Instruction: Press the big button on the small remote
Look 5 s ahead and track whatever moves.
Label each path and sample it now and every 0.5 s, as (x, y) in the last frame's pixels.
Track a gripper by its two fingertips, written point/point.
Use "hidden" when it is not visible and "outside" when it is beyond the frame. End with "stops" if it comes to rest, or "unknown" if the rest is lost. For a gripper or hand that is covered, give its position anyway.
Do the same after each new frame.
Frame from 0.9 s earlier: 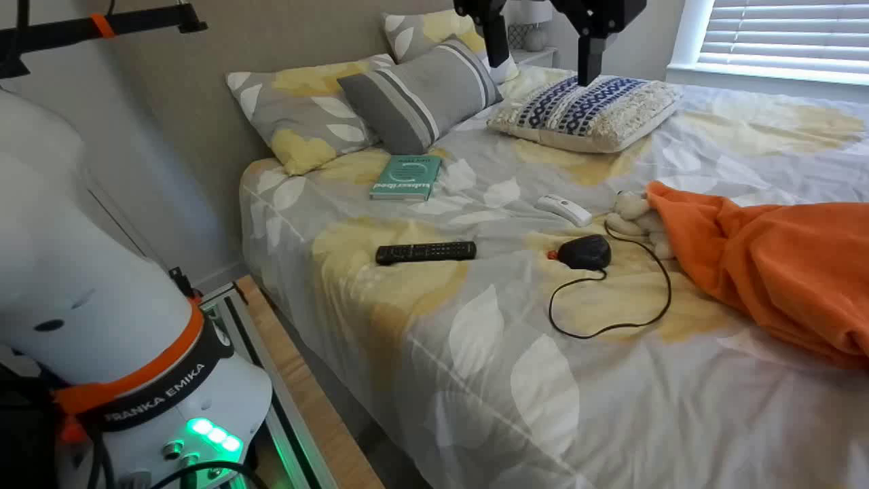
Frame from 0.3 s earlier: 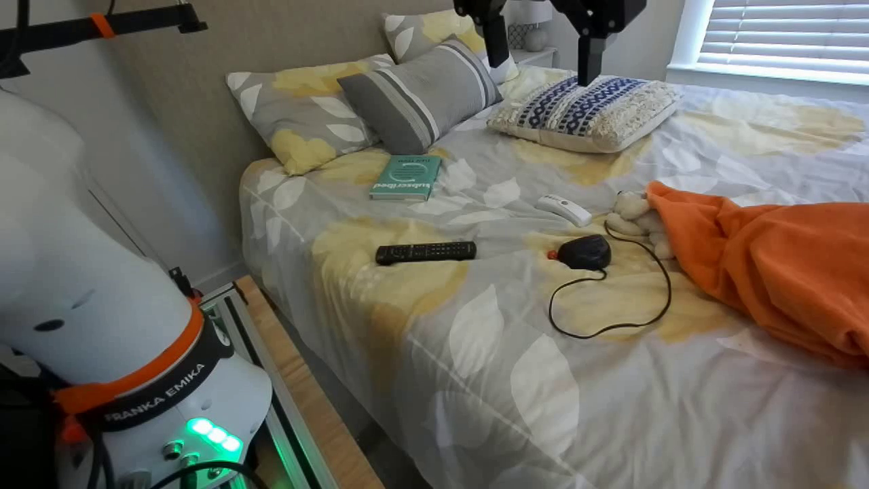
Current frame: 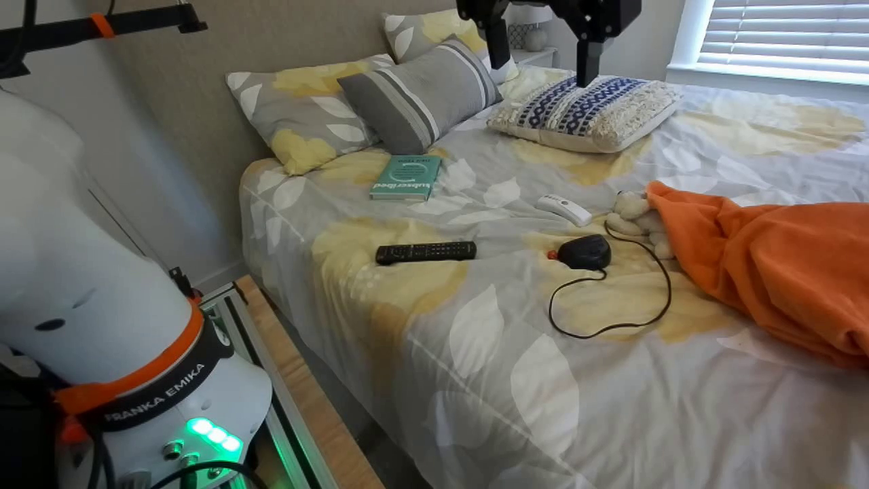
gripper: (585, 82)/(504, 68) (550, 114)/(491, 101) (558, 149)/(510, 139) (559, 152)/(515, 143) (570, 155)/(525, 152) (571, 154)/(526, 150) (563, 154)/(523, 150) (562, 178)/(547, 176) (561, 188)/(561, 188) (565, 193)/(565, 193) (566, 198)/(566, 198)

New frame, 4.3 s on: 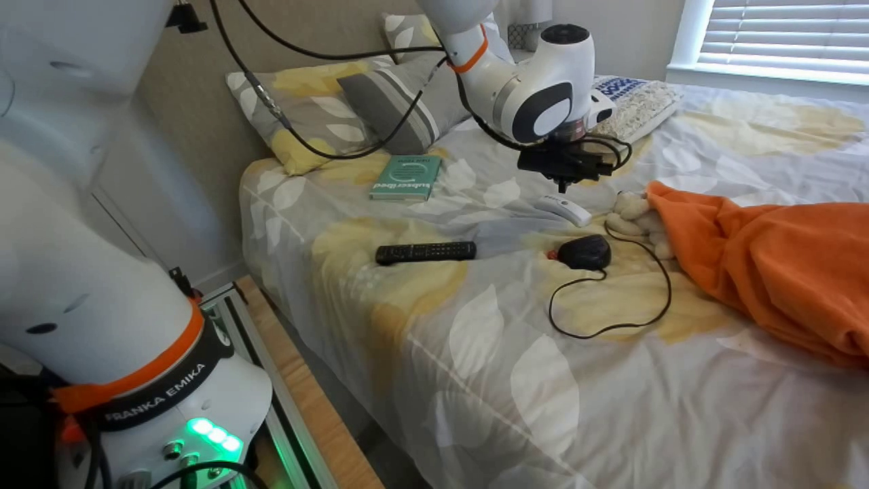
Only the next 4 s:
gripper: (563, 191)/(563, 191) (567, 197)/(567, 197) (567, 199)/(566, 199) (567, 201)/(566, 201) (564, 205)/(564, 205) (576, 189)/(576, 189) (572, 182)/(571, 182) (558, 181)/(538, 175) (567, 149)/(527, 139)

